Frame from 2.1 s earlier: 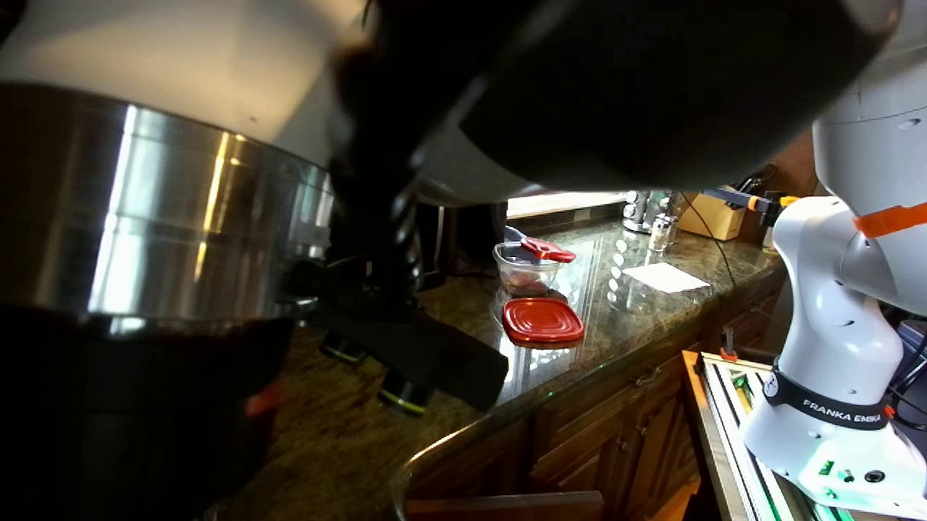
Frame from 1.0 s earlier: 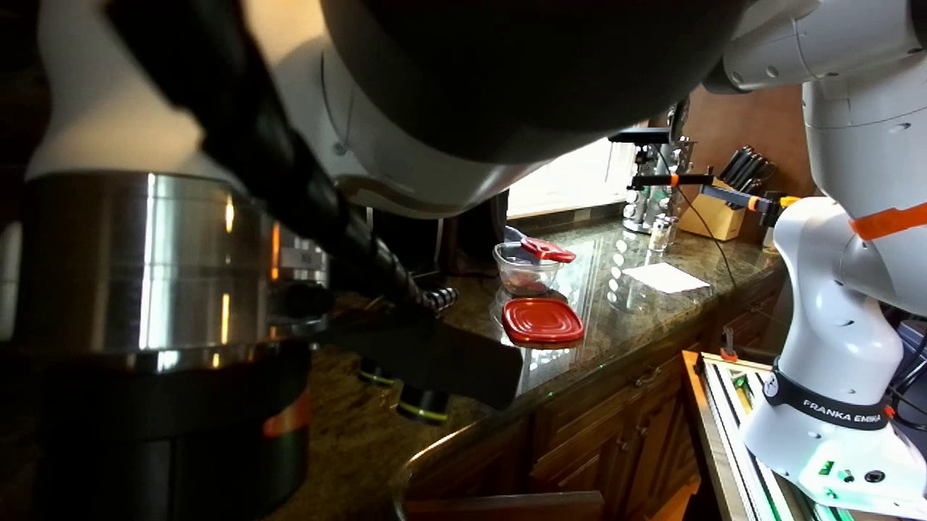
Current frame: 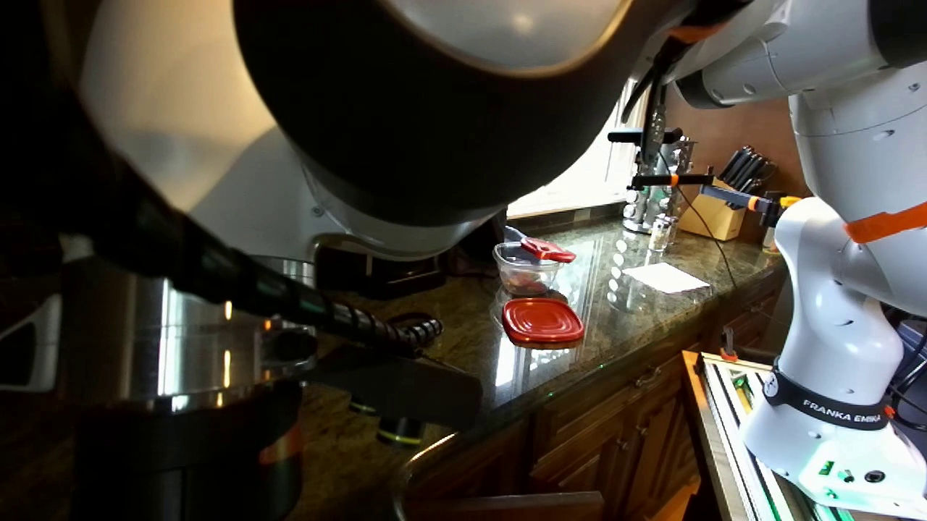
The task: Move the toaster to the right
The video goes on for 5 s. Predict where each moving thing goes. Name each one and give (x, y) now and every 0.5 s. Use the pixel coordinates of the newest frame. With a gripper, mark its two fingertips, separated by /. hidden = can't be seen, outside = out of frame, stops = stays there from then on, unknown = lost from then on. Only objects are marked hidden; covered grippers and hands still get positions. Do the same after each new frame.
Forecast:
black and chrome toaster: hidden hidden hidden (297, 517) (264, 476) (228, 432) (201, 381) (235, 294) (276, 258) (281, 273) (281, 303)
clear glass bowl: hidden hidden (151, 505) (151, 505) hidden hidden hidden (138, 491) stops
black robot gripper: outside outside outside outside outside outside (242, 284)/(265, 273) (272, 221)/(294, 216) (299, 204)/(321, 200) (301, 224)/(322, 223) (299, 253)/(320, 253)

